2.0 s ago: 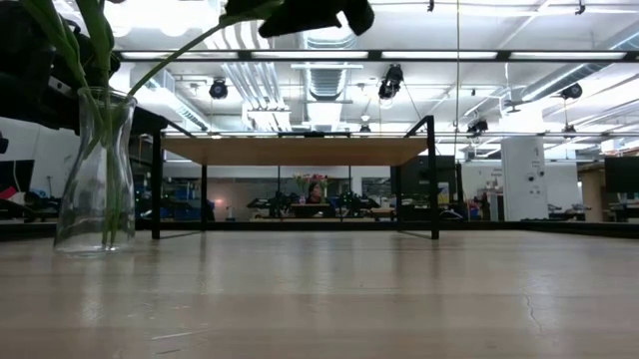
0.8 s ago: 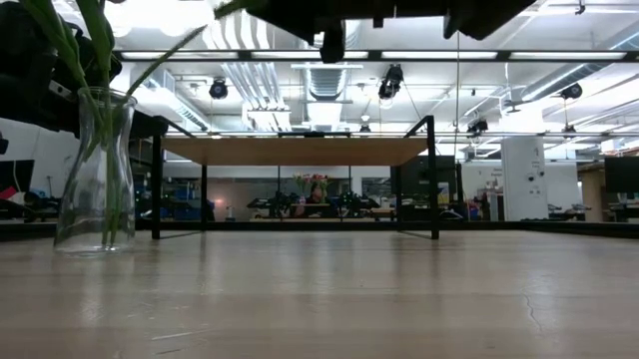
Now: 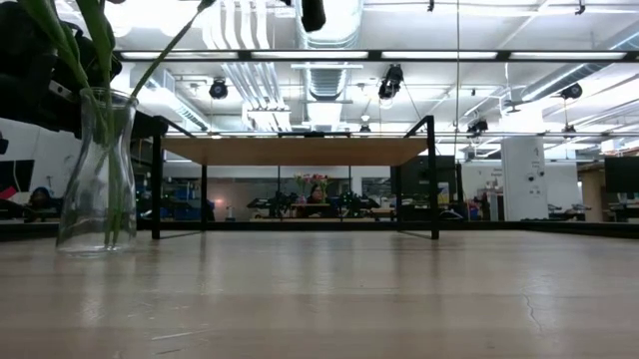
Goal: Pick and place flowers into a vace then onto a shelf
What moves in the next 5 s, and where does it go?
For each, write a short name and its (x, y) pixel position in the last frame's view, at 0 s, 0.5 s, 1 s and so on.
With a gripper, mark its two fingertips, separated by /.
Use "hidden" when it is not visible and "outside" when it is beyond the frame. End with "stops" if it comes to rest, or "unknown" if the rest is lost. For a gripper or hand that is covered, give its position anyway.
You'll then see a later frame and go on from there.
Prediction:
tulip with leafy green stem: (170, 46) (146, 46) (129, 64) (130, 85) (126, 91) stops
robot's right gripper: outside outside outside (153, 11)/(156, 14) outside/(189, 13) outside/(214, 2) outside outside outside outside outside

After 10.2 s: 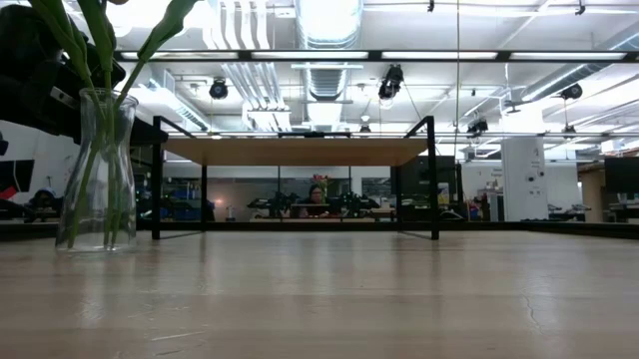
clear glass vase: hidden hidden (585, 99) (397, 51) (365, 59) (370, 84) (369, 94) (367, 100) stops
bunch of leafy flower stems: hidden hidden hidden (407, 22) (370, 25) (366, 41) (362, 49) (357, 54) stops
robot's right gripper: outside outside (583, 39)/(584, 49) (385, 8)/(400, 22) (348, 29)/(362, 38) (360, 72)/(373, 78) (352, 90)/(365, 95) (350, 88)/(367, 95) (371, 39)/(389, 55) outside/(438, 8) (445, 45)/(415, 69)

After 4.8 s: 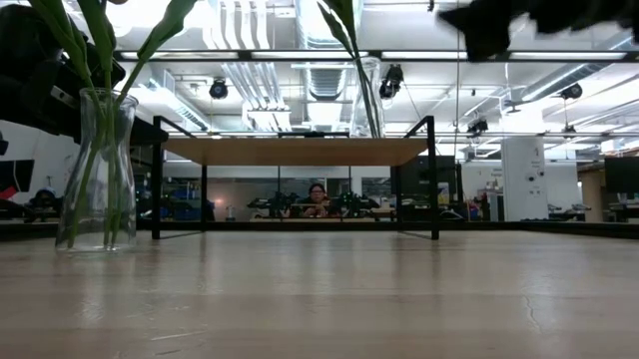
robot's left gripper: (159, 135)/(158, 135) (159, 135)/(158, 135) (160, 132)/(159, 132) (163, 121)/(162, 121) (161, 135)/(156, 132) (156, 145)/(141, 139) (158, 110)/(148, 93) (142, 120)/(133, 97) (98, 90)/(80, 60) (81, 124)/(52, 99) (92, 139)/(65, 124)
robot's right gripper: outside/(440, 15) (446, 59)/(427, 81) (487, 75)/(464, 97) (493, 103)/(477, 113) (489, 96)/(479, 101) (489, 101)/(479, 107) stops

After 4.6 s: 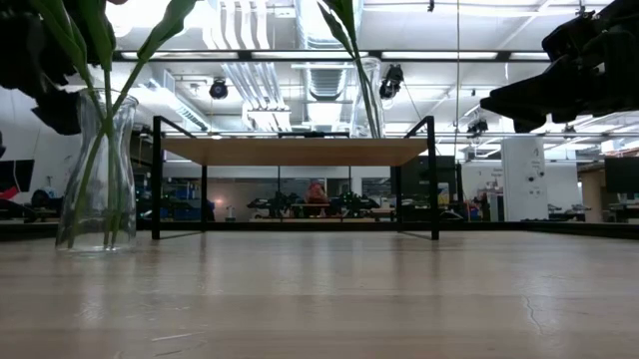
clear glass vase: (101, 171) (105, 171) (109, 171) (113, 171) (121, 171) (131, 171) (142, 173) (152, 151) (187, 108) (235, 82) (244, 98)
tulip with leafy green stem: (126, 92) (128, 92) (129, 92) (131, 92) (132, 92) (139, 93) (150, 95) (158, 79) (191, 51) (241, 39) (255, 54)
tulip with leafy green stem: (90, 92) (93, 92) (96, 92) (100, 92) (108, 92) (115, 93) (126, 95) (134, 80) (169, 52) (228, 39) (238, 53)
tulip with leafy green stem: (108, 98) (110, 98) (111, 98) (114, 98) (119, 98) (126, 98) (137, 100) (145, 84) (180, 54) (235, 40) (247, 54)
robot's left gripper: (81, 131)/(51, 106) (95, 135)/(71, 121) (97, 130)/(76, 112) (119, 135)/(84, 113) (145, 135)/(107, 116) (159, 122)/(123, 108) (169, 132)/(137, 120) (176, 131)/(152, 122) (202, 28)/(191, 14) (233, 44)/(240, 39) (237, 77)/(247, 74)

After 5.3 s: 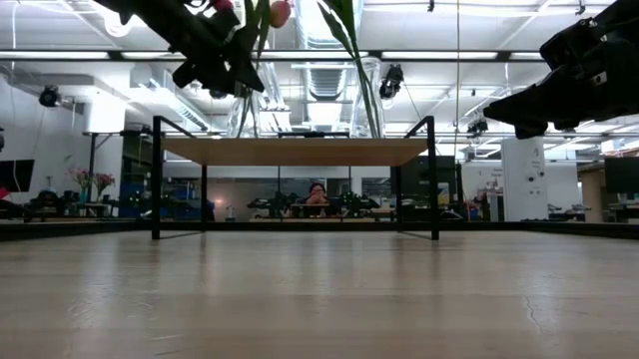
robot's left gripper: (236, 79)/(248, 74) (219, 70)/(237, 63) (214, 57)/(210, 41) (167, 61)/(164, 58) (146, 60)/(146, 60) (127, 56)/(127, 56) (128, 68)/(128, 68) (130, 73)/(130, 73) stops
robot's right gripper: (488, 113)/(483, 116) (488, 113)/(483, 116) (488, 113)/(483, 116) (488, 112)/(484, 116) (500, 89)/(496, 93) (518, 98)/(516, 99) stops

